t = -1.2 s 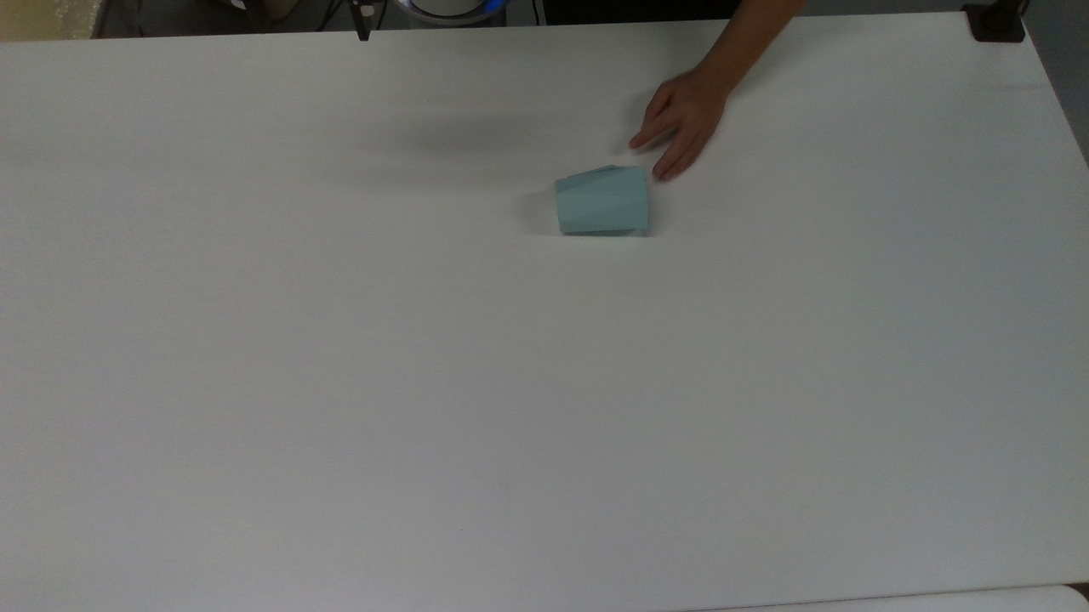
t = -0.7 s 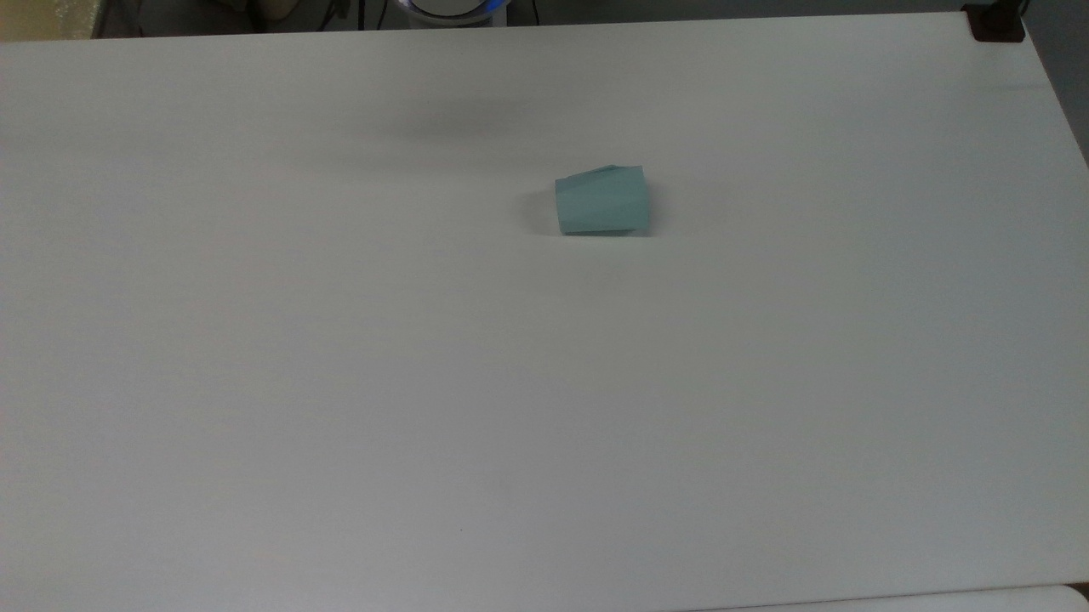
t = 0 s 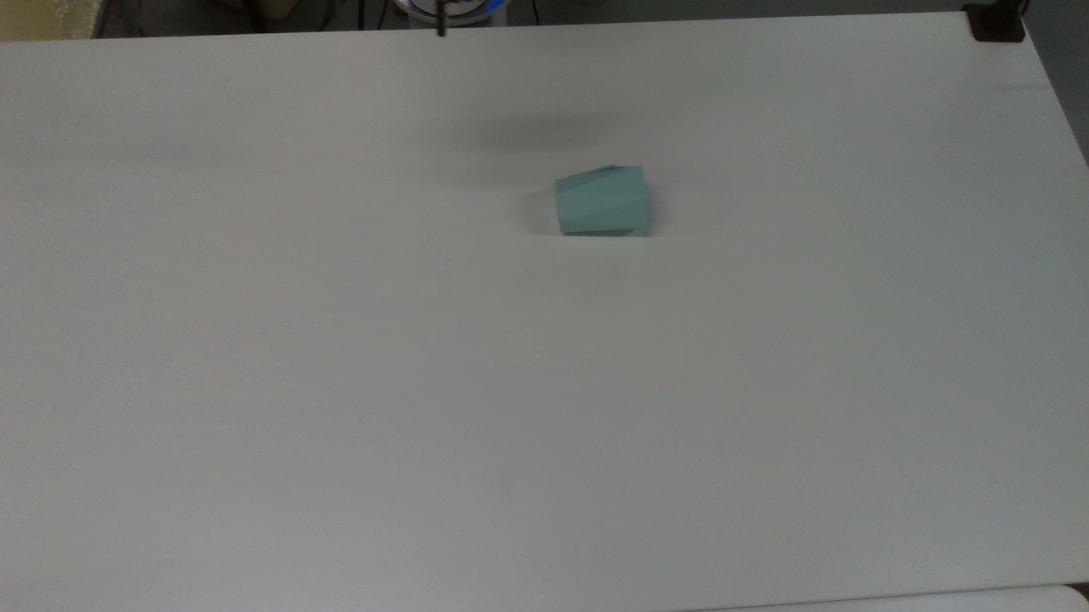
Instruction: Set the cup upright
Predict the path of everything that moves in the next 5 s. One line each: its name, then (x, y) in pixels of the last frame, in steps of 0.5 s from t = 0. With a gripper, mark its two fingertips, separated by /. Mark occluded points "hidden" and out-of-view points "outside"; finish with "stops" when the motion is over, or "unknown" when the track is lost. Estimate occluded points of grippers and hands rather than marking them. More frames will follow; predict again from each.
teal faceted cup: (604, 202) (604, 202) (604, 202) (604, 202) (604, 202) (604, 202) (604, 203) (603, 204) (606, 205) (606, 204) (574, 178)
black robot gripper: (337, 0)/(441, 36) (535, 40)/(628, 74) (646, 98)/(700, 140) (664, 123)/(704, 164) (656, 148)/(689, 184) (632, 174)/(666, 208) (612, 188)/(635, 210) (607, 192)/(619, 204) (609, 192)/(621, 204) (597, 188)/(606, 196) (546, 167)/(553, 171)

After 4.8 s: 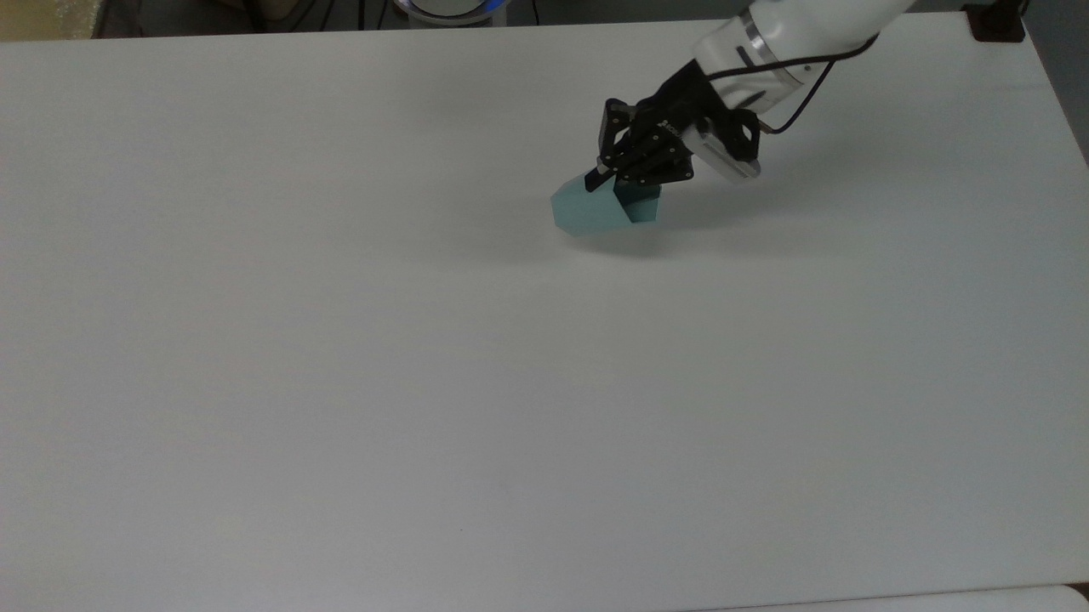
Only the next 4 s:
teal faceted cup: (604, 202) (526, 139) (410, 146) (411, 169) (413, 193) (415, 204) stops
black robot gripper: (587, 185)/(594, 190) (479, 137)/(485, 140) (367, 149)/(375, 149) (371, 171)/(378, 171) (375, 194)/(382, 194) (377, 204)/(384, 204) (362, 200)/(395, 209) (344, 175)/(407, 192) (305, 91)/(398, 110)

